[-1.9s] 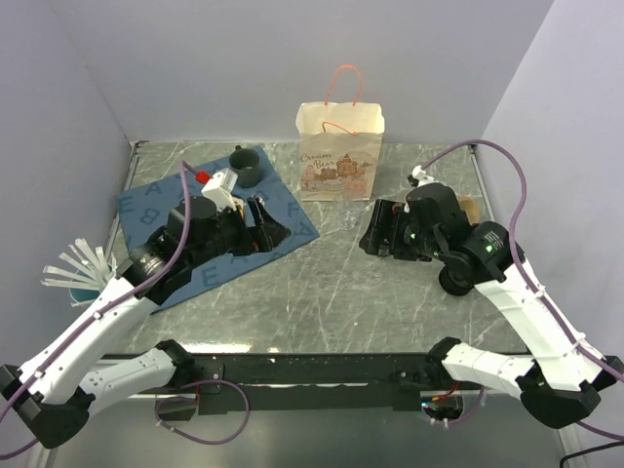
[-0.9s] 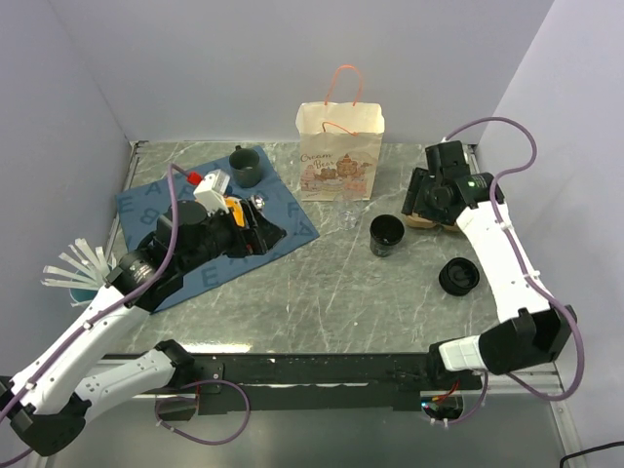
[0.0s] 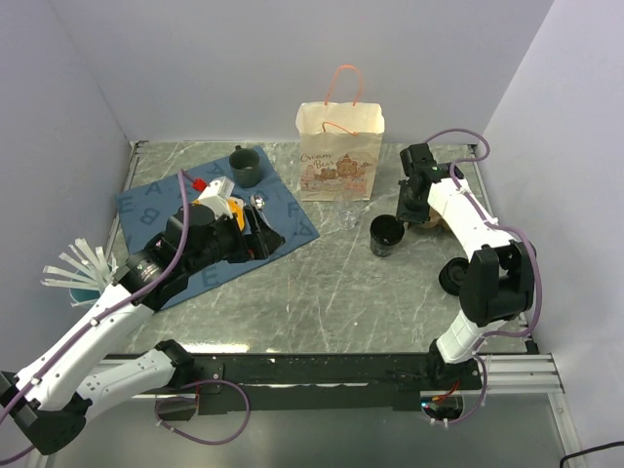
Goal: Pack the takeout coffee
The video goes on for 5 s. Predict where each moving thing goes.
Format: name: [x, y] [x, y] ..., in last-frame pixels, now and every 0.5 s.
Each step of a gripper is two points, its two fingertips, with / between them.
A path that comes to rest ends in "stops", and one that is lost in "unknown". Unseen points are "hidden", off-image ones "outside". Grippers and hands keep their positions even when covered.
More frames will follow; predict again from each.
dark takeout cup: [386, 234] [386, 234] [385, 232] [384, 232] [384, 235] [385, 235] [387, 230] [386, 224] [349, 252] [321, 277] [321, 288]
robot's left gripper: [254, 241]/[283, 238] [255, 241]/[283, 238] [255, 241]/[284, 238] [255, 241]/[284, 238] [255, 241]/[284, 238] [255, 241]/[284, 238] [255, 241]/[284, 238] [255, 241]/[283, 239] [258, 245]/[289, 241] [255, 252]/[286, 247] [254, 257]/[284, 251]
robot's right gripper: [402, 225]/[409, 226] [403, 229]/[406, 229] [404, 229]/[405, 229] [403, 228]/[403, 228] [402, 232]/[402, 232] [403, 231]/[403, 231] [405, 227]/[405, 227] [409, 214]/[409, 214] [376, 228]/[376, 228] [335, 270]/[335, 270] [335, 279]/[337, 280]

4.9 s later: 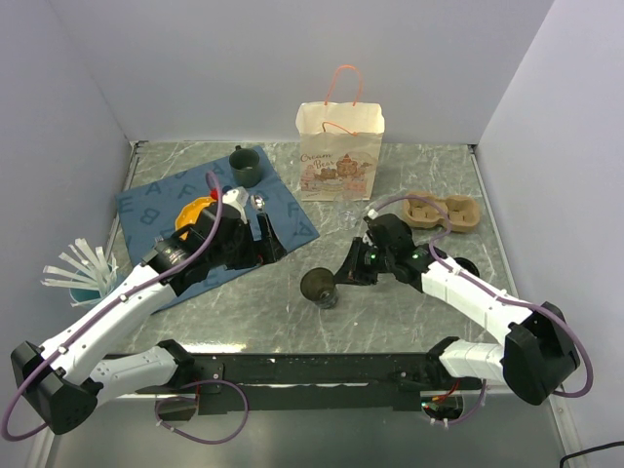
black cup lid: [459, 275] hidden [459, 275] [459, 275] [459, 275] [459, 275] [461, 275] [462, 269] [446, 242] [385, 230] [350, 229]
robot's left gripper: [254, 257]/[285, 251] [252, 256]/[283, 250] [254, 257]/[285, 252] [255, 258]/[285, 254] [255, 258]/[285, 256] [254, 258]/[285, 256] [254, 259]/[285, 256] [254, 259]/[284, 256] [257, 251]/[287, 249] [279, 221]/[303, 221] [304, 222]/[315, 226]
robot's right gripper: [334, 279]/[336, 280] [345, 275]/[354, 278] [418, 243]/[428, 249] [450, 259]/[460, 265] [449, 257]/[459, 264] [448, 263]/[455, 268] [451, 263]/[453, 265] [453, 261]/[455, 263] [444, 236]/[446, 237] [370, 223]/[371, 223] [356, 229]/[356, 229]

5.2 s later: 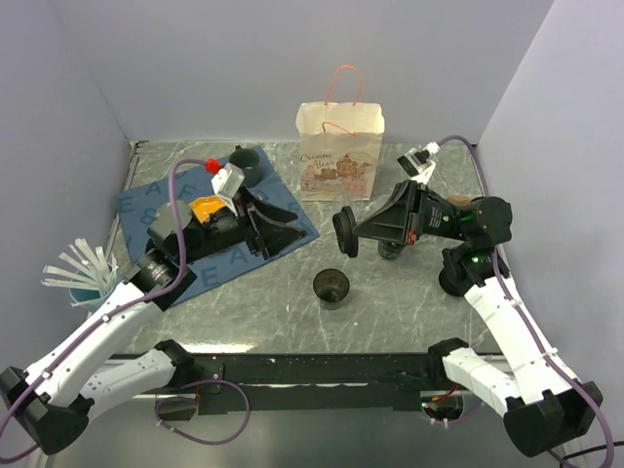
black cup lid: [345, 232] [337, 242] [334, 246] [331, 241] [327, 230] [336, 256] [333, 271] [331, 279] [330, 283] [332, 280] [333, 278]
robot's left gripper: [296, 214]/[305, 230] [311, 214]/[317, 233] [324, 225]/[326, 237] [326, 234]/[326, 234] [313, 218]/[313, 218] [321, 256]/[321, 256] [318, 273]/[318, 273] [319, 280]/[319, 280] stops
robot's right gripper: [353, 229]/[352, 229] [344, 238]/[344, 238] [340, 242]/[339, 242] [339, 242]/[335, 245] [358, 225]/[377, 231] [394, 247]/[426, 250] [400, 254]/[434, 255] stops

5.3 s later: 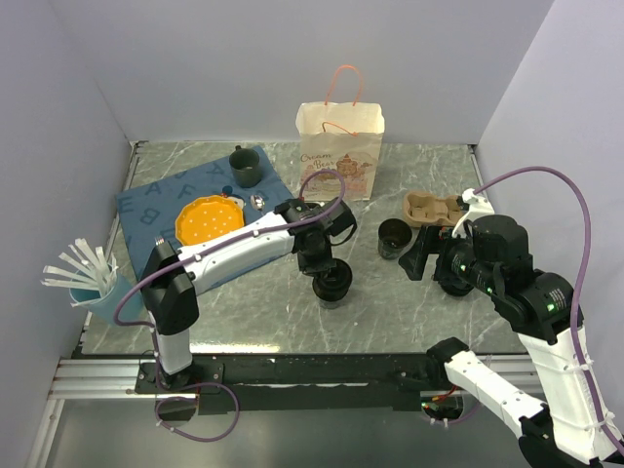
robot's left gripper: [319, 276]/[321, 276] [317, 279]/[319, 279] [314, 281]/[320, 280] [319, 265]/[329, 264] [304, 270]/[320, 269] [297, 277]/[318, 275] [308, 273]/[325, 272] [311, 278]/[326, 277] [315, 282]/[327, 281] stops
robot's right gripper: [401, 258]/[435, 259] [400, 258]/[435, 259] [400, 258]/[434, 260] [393, 259]/[425, 261] [353, 269]/[379, 275] [349, 268]/[374, 274] [346, 274]/[370, 279] [346, 283]/[369, 289] [344, 281]/[364, 285] [344, 286]/[354, 289] [343, 286]/[349, 288]

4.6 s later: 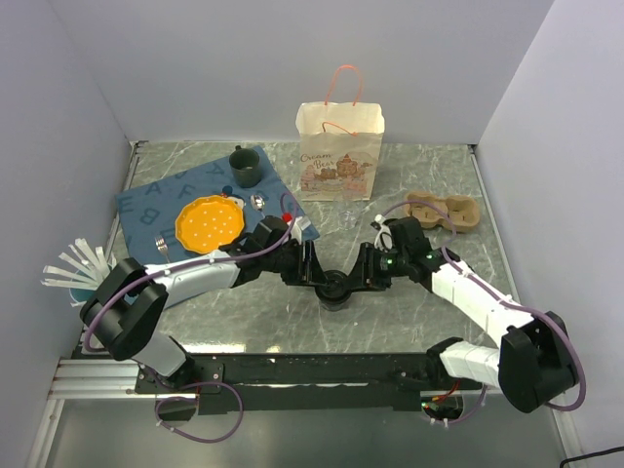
robot's right gripper: [343, 287]/[351, 289] [344, 286]/[349, 288] [351, 280]/[359, 282] [351, 284]/[356, 285] [352, 285]/[354, 286] [352, 285]/[358, 288] [346, 301]/[353, 304] [345, 296]/[349, 299] [349, 298]/[350, 299] [351, 281]/[358, 284] [352, 275]/[359, 278]

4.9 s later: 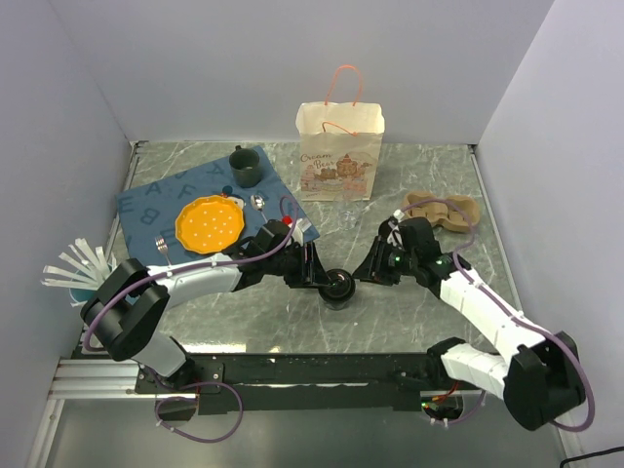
robot's right gripper: [353, 275]/[360, 277] [349, 275]/[353, 276] [350, 275]/[353, 277] [355, 281]/[362, 284] [353, 293]/[359, 297] [351, 293]/[356, 296] [352, 296]/[353, 297] [357, 281]/[363, 284] [360, 267]/[365, 270] [356, 269]/[360, 272] [355, 271]/[357, 272]

